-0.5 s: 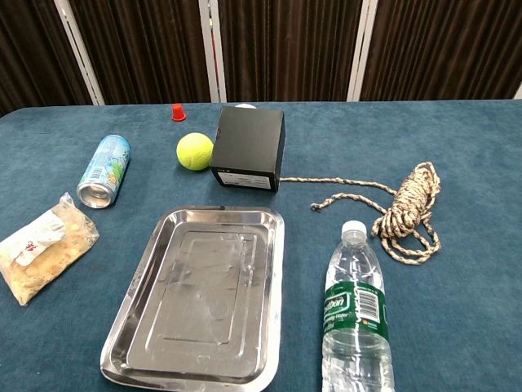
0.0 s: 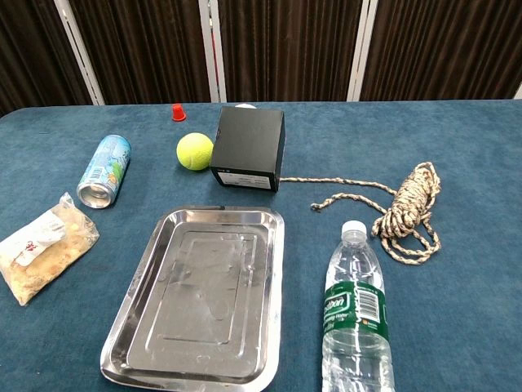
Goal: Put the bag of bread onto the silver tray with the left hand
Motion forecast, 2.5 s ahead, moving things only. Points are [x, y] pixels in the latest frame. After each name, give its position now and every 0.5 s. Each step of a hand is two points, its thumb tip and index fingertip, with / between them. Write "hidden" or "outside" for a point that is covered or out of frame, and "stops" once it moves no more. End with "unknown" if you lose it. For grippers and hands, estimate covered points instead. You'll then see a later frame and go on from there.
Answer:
clear bag of bread: [46, 247] [46, 247] [43, 253] [55, 228] [158, 209] [231, 259]
silver tray: [198, 297] [198, 297] [198, 297] [198, 297] [201, 297] [210, 295]
left robot hand: outside [0, 241]/[31, 190] [42, 264]/[54, 216] [69, 241]/[70, 190] [137, 214]/[149, 140] [106, 210]/[137, 97]

